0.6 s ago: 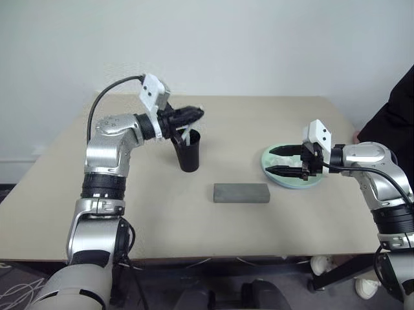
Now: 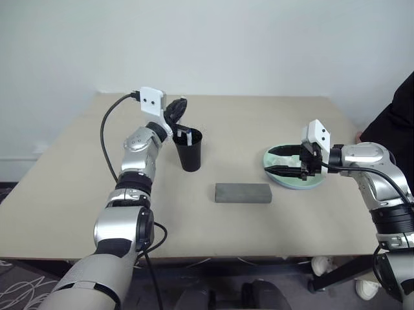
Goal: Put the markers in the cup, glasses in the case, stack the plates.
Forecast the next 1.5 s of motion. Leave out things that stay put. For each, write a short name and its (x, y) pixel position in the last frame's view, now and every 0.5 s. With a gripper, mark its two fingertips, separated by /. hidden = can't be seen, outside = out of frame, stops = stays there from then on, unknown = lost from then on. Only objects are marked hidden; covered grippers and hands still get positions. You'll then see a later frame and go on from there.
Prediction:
white marker: (181, 120) (186, 130) (184, 149) (184, 150)
left gripper: (183, 98)/(187, 100) (188, 100)/(196, 103) (178, 110)/(192, 120) (163, 117)/(177, 134)

